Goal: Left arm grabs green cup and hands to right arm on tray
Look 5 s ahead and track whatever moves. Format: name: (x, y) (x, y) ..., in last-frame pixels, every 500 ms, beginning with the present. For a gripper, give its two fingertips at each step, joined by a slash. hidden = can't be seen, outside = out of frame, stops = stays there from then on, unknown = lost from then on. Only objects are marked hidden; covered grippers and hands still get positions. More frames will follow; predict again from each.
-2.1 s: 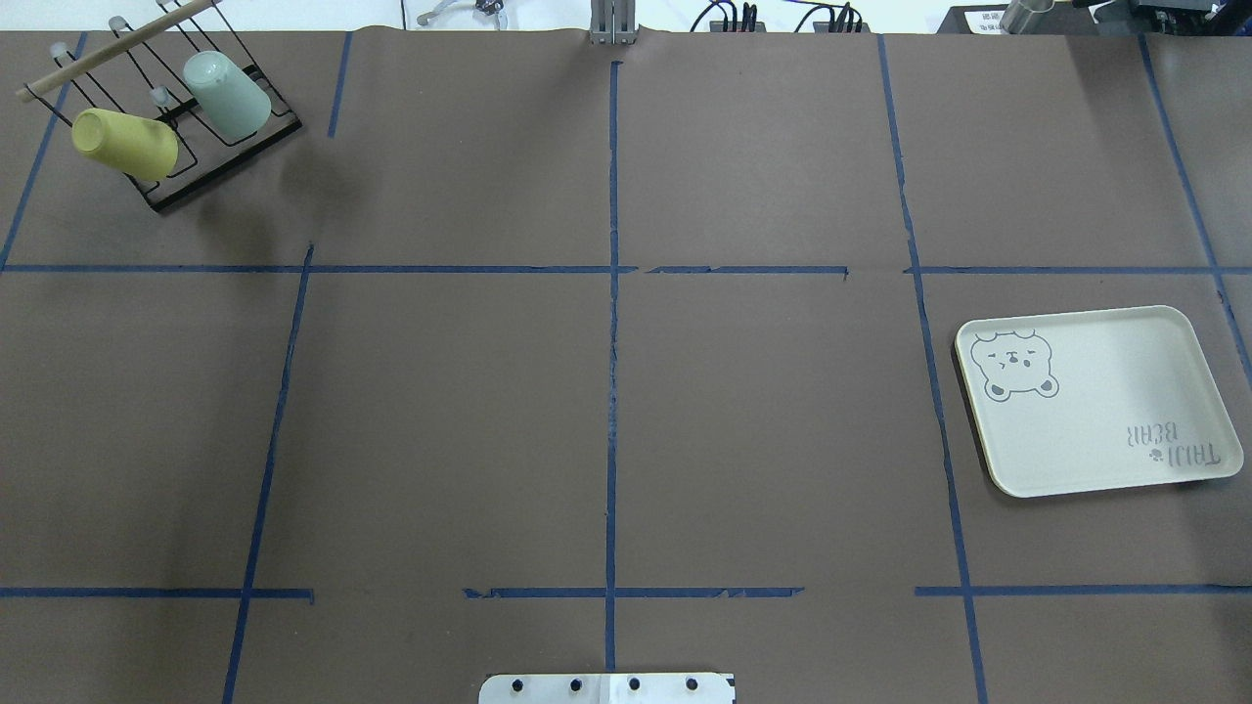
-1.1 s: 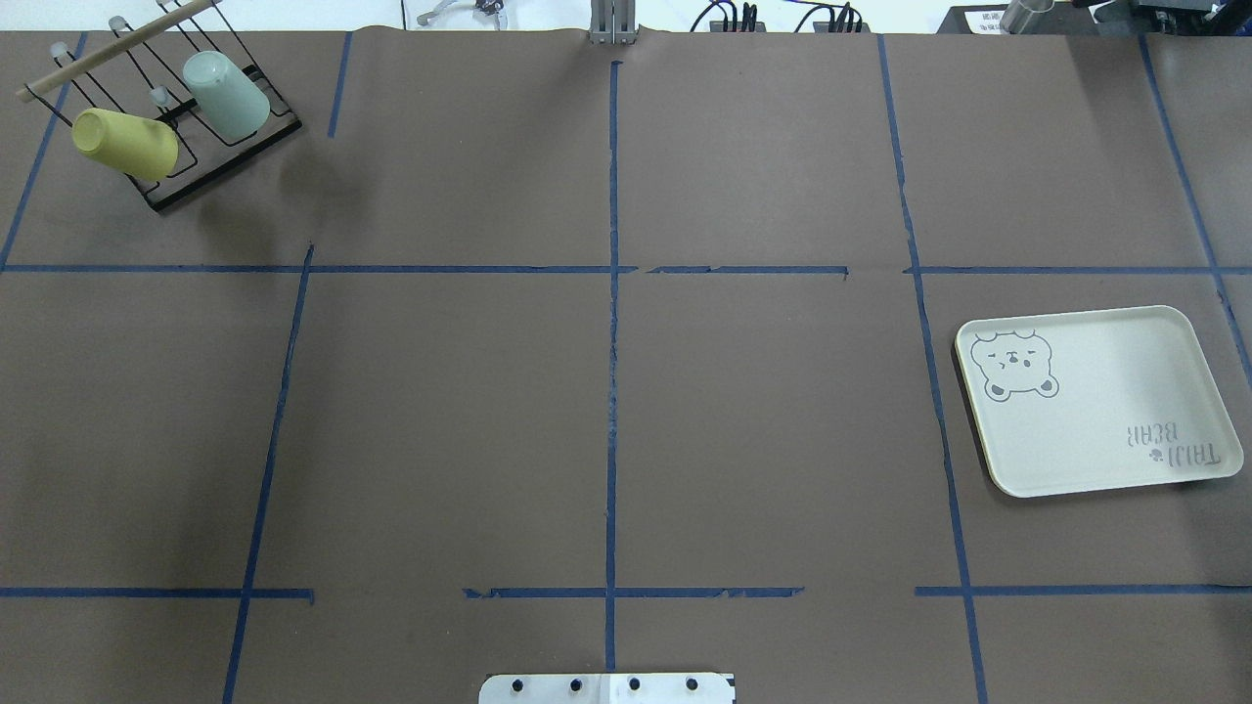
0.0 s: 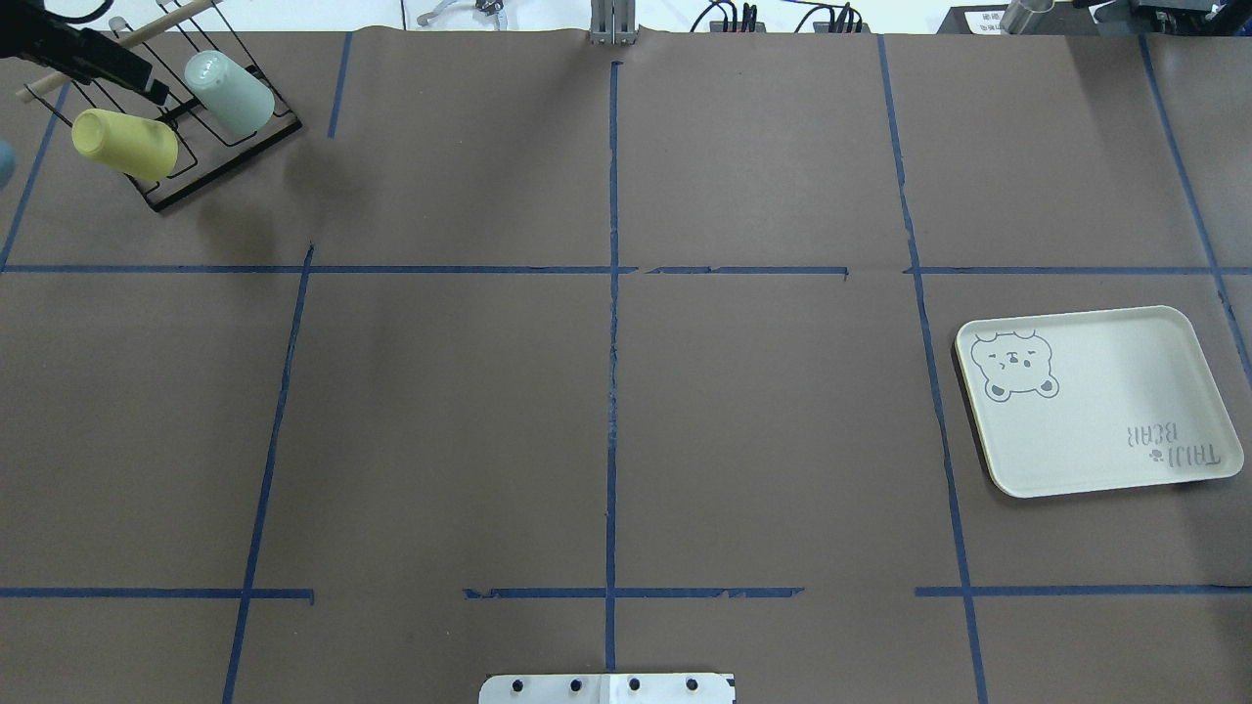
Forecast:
pale green cup: (227, 94) (227, 94) (227, 94) (227, 94) (218, 85) (194, 60) (171, 34) (176, 37) (263, 92) (395, 173) (501, 249)
robot's left gripper: (33, 24)/(110, 48) outside/(181, 24) (121, 7)/(197, 33) (140, 37)/(212, 64) (155, 46)/(208, 65) (154, 21)/(206, 39) outside outside (227, 64)/(281, 55) (354, 151)/(402, 132) (460, 230)/(504, 198)
robot's right gripper: outside outside outside outside outside outside outside outside outside (1142, 280)/(1180, 296) (1010, 289)/(1028, 314)

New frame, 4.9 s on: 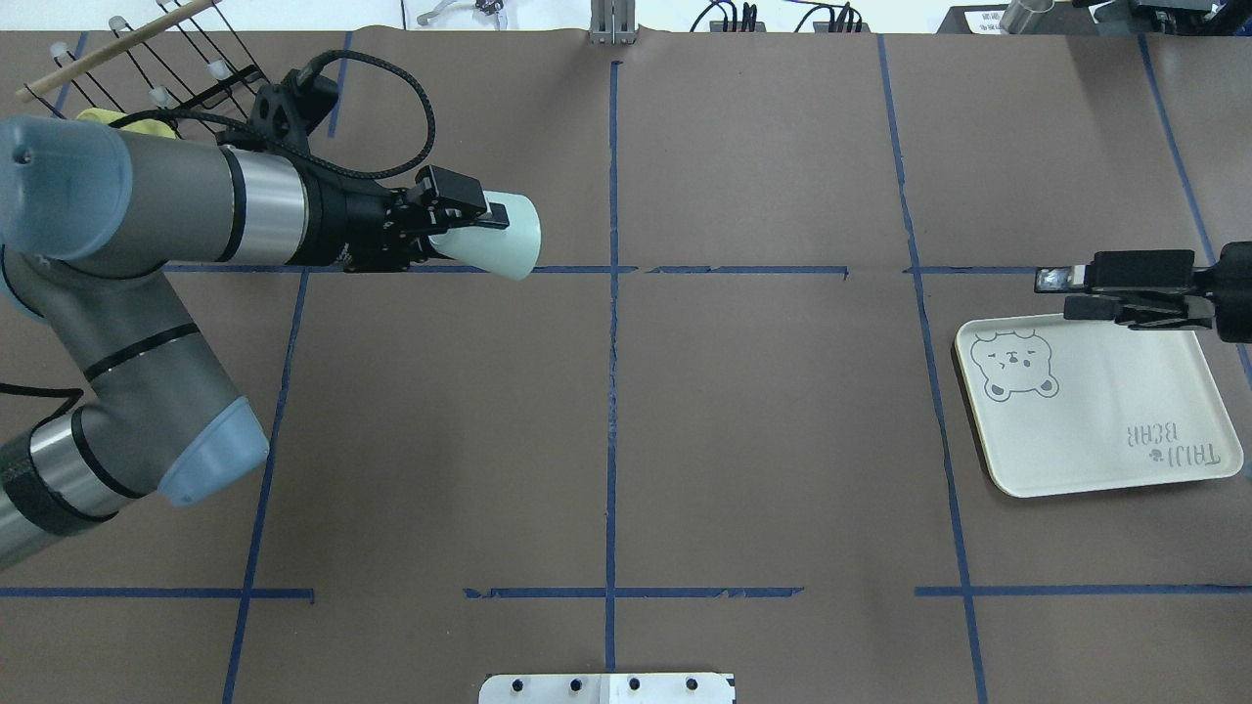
pale green cup: (485, 233) (556, 307) (607, 369) (624, 397) (640, 425) (647, 440) (650, 445) (651, 440) (648, 421) stops
robot's left gripper: (441, 215)/(487, 187) (533, 306)/(568, 271) (593, 375)/(614, 334) (617, 414)/(636, 374) (631, 427)/(650, 387) (635, 438)/(654, 399) (636, 443)/(656, 404) (638, 443)/(657, 403) (630, 442)/(652, 381) (605, 390)/(629, 325) (579, 337)/(605, 272)
robot's right gripper: (1031, 280)/(1053, 305) (972, 312)/(968, 341) (857, 365)/(833, 393) (757, 404)/(730, 433) (727, 408)/(703, 437) (697, 396)/(679, 428) (677, 389)/(664, 420) (657, 397)/(653, 408) stops

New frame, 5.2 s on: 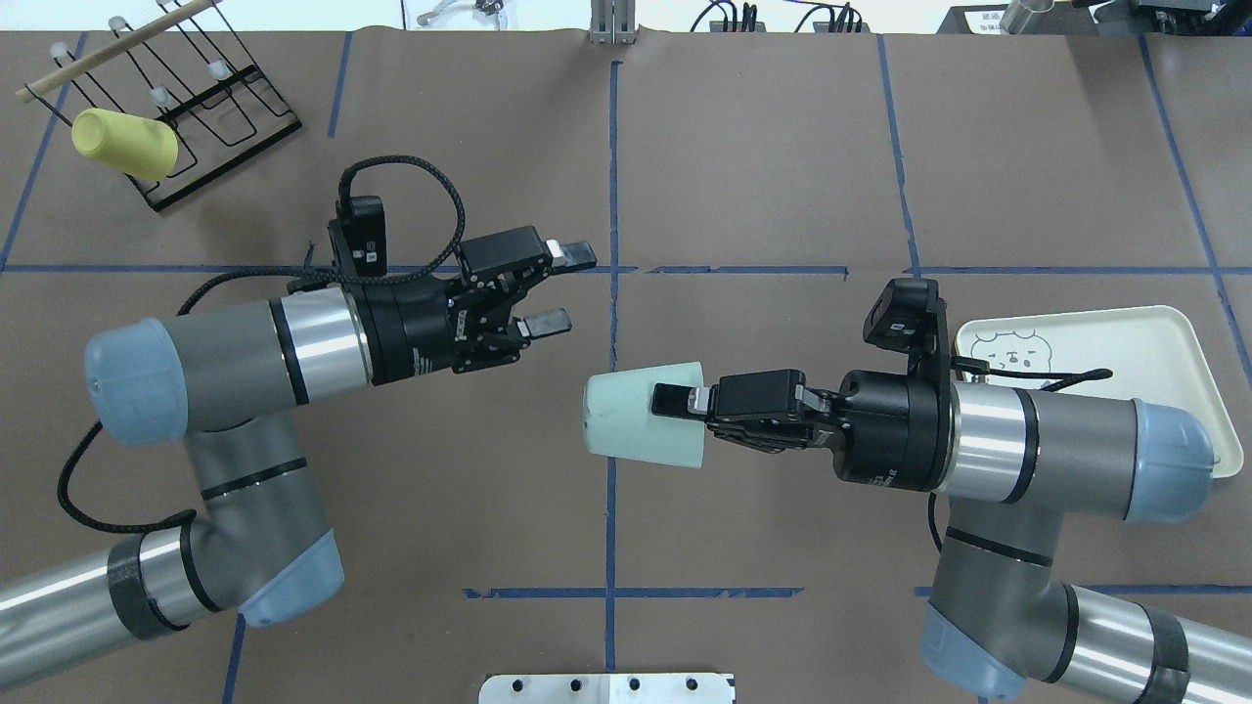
pale green cup: (646, 415) (687, 359) (792, 321) (979, 319) (1111, 314) (1206, 312) (1200, 314) (1175, 341) (1133, 374) (1124, 377) (1119, 376)
robot's left gripper: (563, 295)/(593, 228) (461, 219)/(516, 164) (293, 198)/(382, 179) (88, 209)/(199, 234) outside outside outside outside stops
robot's right gripper: (651, 398)/(651, 399) (669, 336)/(670, 337) (753, 297)/(756, 298) (911, 309)/(914, 309) (1095, 311)/(1097, 311) (1159, 321)/(1161, 320) (1146, 320)/(1149, 320) (1131, 346)/(1134, 345) (1096, 367)/(1107, 365) (1068, 367)/(1113, 358) (1079, 352)/(1150, 338)

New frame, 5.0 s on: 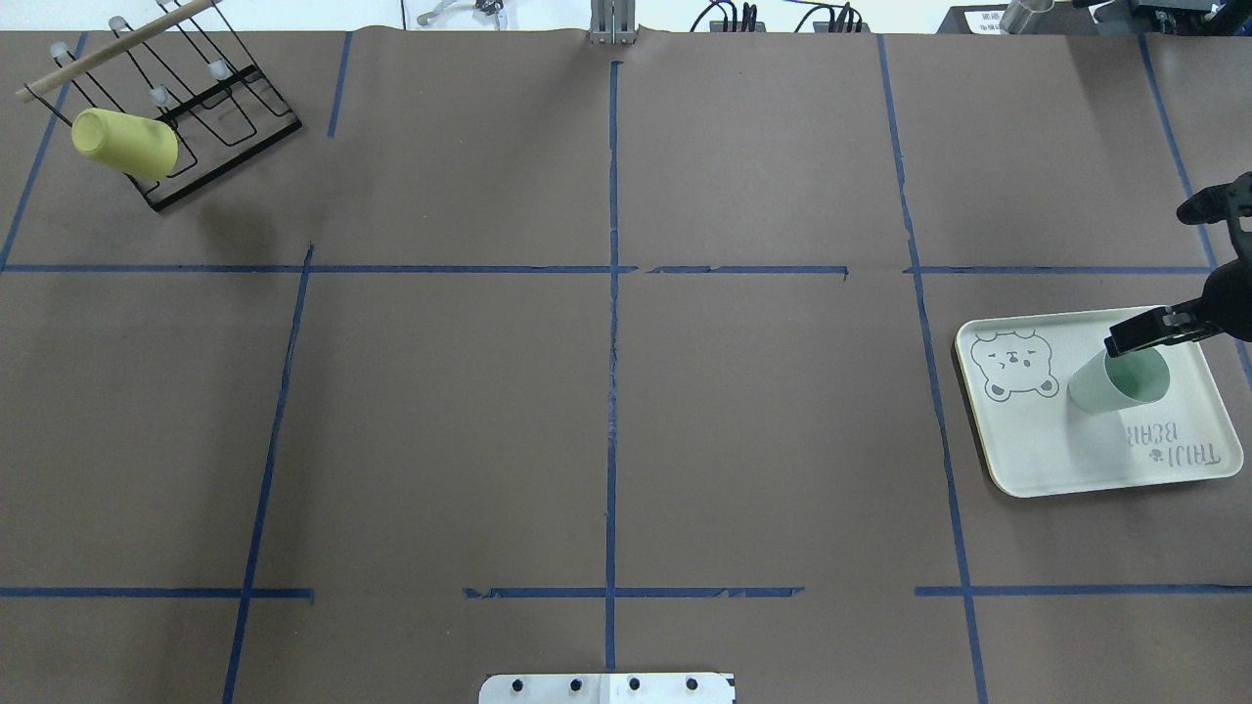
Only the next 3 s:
robot's right gripper: (1085, 352)/(1155, 337) (1228, 362)/outside outside outside stops

